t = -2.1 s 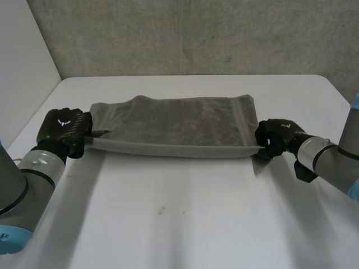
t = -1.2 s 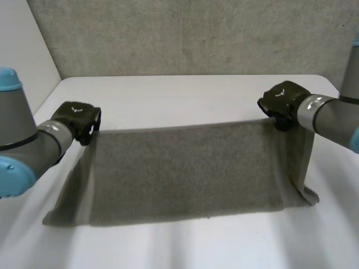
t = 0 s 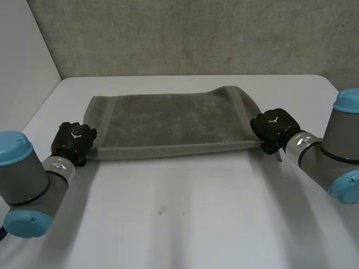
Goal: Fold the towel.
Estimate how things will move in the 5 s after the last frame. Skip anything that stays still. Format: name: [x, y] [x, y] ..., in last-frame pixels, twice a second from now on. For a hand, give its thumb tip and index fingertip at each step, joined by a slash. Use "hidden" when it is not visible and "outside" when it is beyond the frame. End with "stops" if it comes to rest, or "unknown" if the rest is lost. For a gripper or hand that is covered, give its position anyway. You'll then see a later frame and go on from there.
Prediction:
gray towel: [174, 124] [174, 130] [174, 130] [177, 147] [183, 175] [185, 177] [185, 177] [186, 175] [193, 166] [196, 156] [194, 146]
left robot hand: [88, 155]/[92, 145] [89, 164]/[94, 150] [84, 166]/[90, 154] [68, 172]/[74, 161] [69, 177]/[78, 163] [96, 190]/[108, 170] [108, 219]/[120, 199] [116, 235]/[127, 216] [108, 195]/[116, 181] [108, 160]/[112, 149] [117, 134]/[122, 122]
right robot hand: [263, 147]/[259, 138] [264, 154]/[261, 144] [266, 154]/[262, 145] [288, 163]/[281, 153] [304, 171]/[295, 162] [286, 166]/[277, 157] [285, 170]/[277, 161] [284, 171]/[276, 162] [282, 156]/[274, 146] [276, 141]/[269, 131] [266, 126]/[259, 116]

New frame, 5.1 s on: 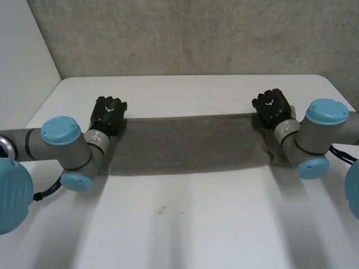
gray towel: [194, 143] [194, 145] [194, 147] [196, 148] [211, 151] [236, 155] [222, 156] [208, 157] [206, 156] [187, 161] [187, 161]
left robot hand: [119, 128]/[123, 117] [113, 145]/[118, 118] [107, 163]/[113, 118] [101, 177]/[108, 119] [100, 177]/[107, 119] [106, 175]/[113, 118] [134, 177]/[144, 126] [163, 179]/[174, 133] [154, 167]/[162, 115] [119, 122]/[119, 58] [158, 155]/[165, 102]
right robot hand: [264, 123]/[257, 113] [274, 138]/[267, 122] [285, 154]/[278, 131] [297, 164]/[291, 140] [309, 145]/[305, 134] [289, 106]/[283, 91] [276, 145]/[269, 126] [263, 183]/[254, 160] [255, 159]/[248, 145] [167, 192]/[144, 166] [207, 164]/[186, 120]

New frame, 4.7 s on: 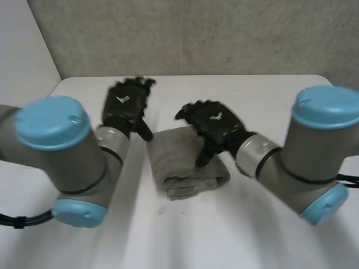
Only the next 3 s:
gray towel: [187, 161] [187, 161] [187, 161] [187, 161] [194, 165] [260, 114] [248, 140]
left robot hand: [150, 138]/[155, 82] [165, 169]/[172, 118] [81, 89]/[62, 20] [72, 80]/[53, 1] [76, 79]/[58, 0] [76, 76]/[59, 0] [71, 71]/[49, 0]
right robot hand: [199, 165]/[176, 118] [213, 164]/[193, 123] [279, 85]/[277, 25] [296, 68]/[309, 1] [295, 73]/[296, 5] [299, 71]/[300, 0] [306, 62]/[320, 0]
human hand: outside outside outside [205, 132]/[199, 127] [223, 131]/[217, 121] [317, 139]/[311, 128] [253, 107]/[242, 102]

